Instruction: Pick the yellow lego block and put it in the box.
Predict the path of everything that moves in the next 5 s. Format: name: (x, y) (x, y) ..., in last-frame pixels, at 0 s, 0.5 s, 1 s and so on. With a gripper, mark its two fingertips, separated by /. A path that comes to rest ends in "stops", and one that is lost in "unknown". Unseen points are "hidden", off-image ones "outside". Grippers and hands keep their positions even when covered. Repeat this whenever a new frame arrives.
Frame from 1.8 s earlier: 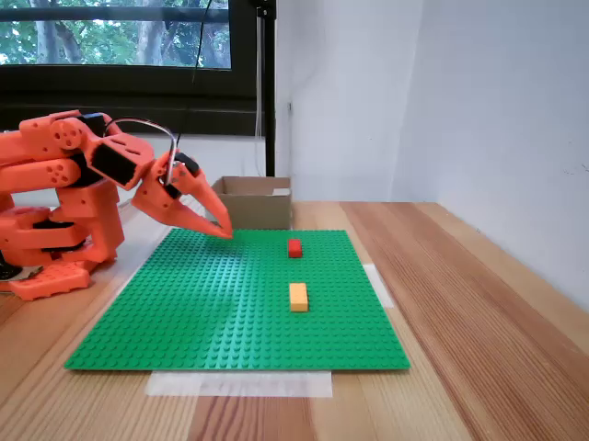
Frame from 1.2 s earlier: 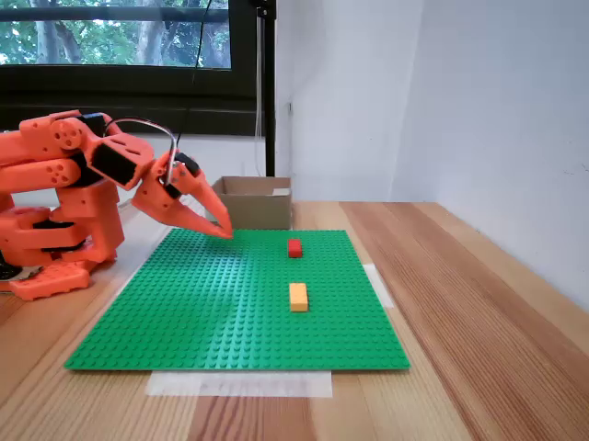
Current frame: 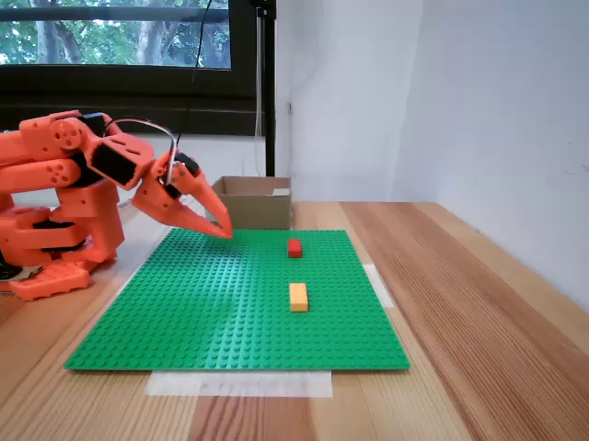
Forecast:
gripper: (228, 248)/(228, 248) (228, 248)/(228, 248) (228, 248)/(228, 248) (228, 248)/(228, 248) (227, 240)/(227, 240) (230, 214)/(230, 214) (238, 213)/(238, 213) (256, 230)/(256, 230) (280, 260)/(285, 259) (283, 285)/(301, 283) (286, 300)/(310, 299)

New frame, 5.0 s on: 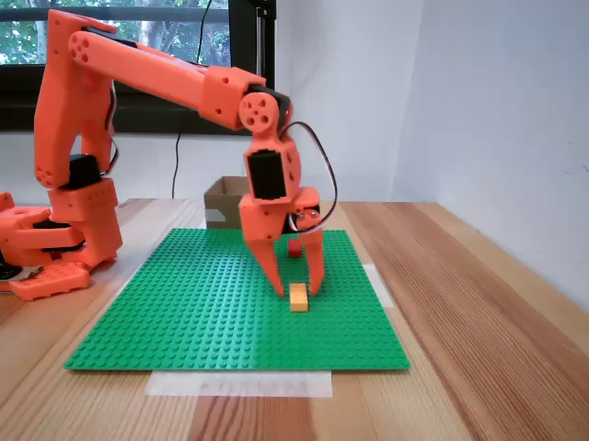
yellow lego block: (298, 297) (297, 298) (293, 279) (288, 255) (284, 223) (282, 180) (274, 157) (255, 160) (251, 176) hidden hidden
gripper: (286, 300)/(310, 299) (285, 305)/(307, 304) (290, 306)/(304, 305) (283, 287)/(296, 286) (276, 228)/(288, 224) (277, 185)/(286, 179) (270, 160)/(277, 154) (251, 165)/(257, 160) (252, 178)/(258, 175) (247, 207)/(254, 205) (252, 216)/(258, 214)

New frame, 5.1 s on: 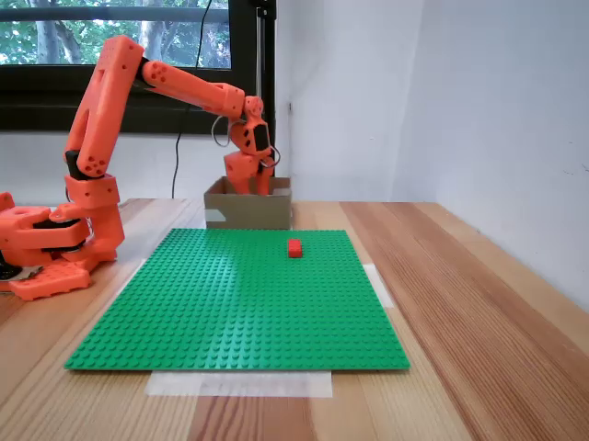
gripper: (253, 216)/(259, 213) (252, 218)/(259, 216) (251, 213)/(262, 209) (249, 194)/(260, 188) (254, 174)/(262, 167) (249, 175)/(254, 169) (241, 194)/(241, 194) (235, 229)/(235, 229) (229, 246)/(230, 246) stops

